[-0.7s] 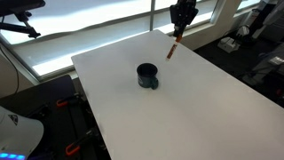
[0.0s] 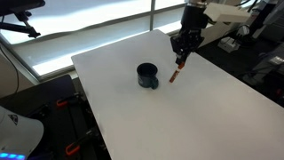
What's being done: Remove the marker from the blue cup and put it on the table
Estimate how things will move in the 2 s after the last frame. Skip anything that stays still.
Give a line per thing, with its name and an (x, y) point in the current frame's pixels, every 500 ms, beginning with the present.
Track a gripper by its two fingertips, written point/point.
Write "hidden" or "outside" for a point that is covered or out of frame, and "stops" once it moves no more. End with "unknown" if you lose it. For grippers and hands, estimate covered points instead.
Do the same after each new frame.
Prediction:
orange and white marker: (176, 73) (163, 80) (157, 84) (163, 90) (167, 93)
gripper: (182, 63)/(179, 63) (167, 72)/(164, 73) (161, 75)/(159, 76) (161, 76)/(155, 77) (161, 76)/(155, 77)

